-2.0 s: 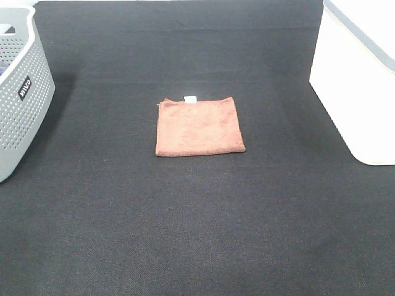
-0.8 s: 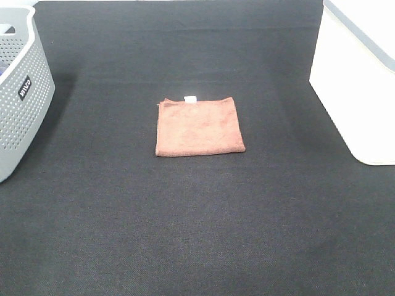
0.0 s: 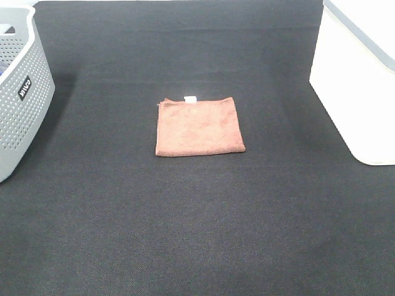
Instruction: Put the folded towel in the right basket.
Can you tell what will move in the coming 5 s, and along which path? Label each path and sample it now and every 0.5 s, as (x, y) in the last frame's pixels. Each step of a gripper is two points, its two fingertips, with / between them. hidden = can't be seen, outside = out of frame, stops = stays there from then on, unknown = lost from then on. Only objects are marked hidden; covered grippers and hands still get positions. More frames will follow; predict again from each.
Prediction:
black robot gripper: outside outside outside outside outside outside outside outside (313, 21)/(358, 27) (271, 57)/(311, 61) (229, 93)/(263, 96)

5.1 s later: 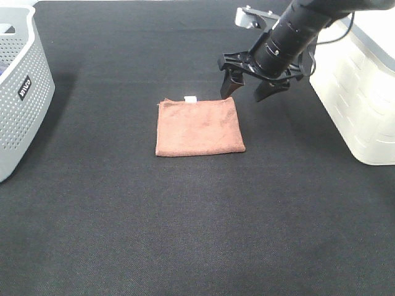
folded orange towel: (199, 128) (199, 128) (199, 128) (198, 128) (196, 126) (201, 112) (240, 69) (280, 27) (326, 17) (375, 23) hidden
black robot gripper: (223, 97)/(257, 101) (218, 115)/(248, 119) (215, 124)/(243, 126) (215, 129)/(239, 127) (219, 124)/(227, 121) (218, 94)/(226, 91) outside outside outside outside outside

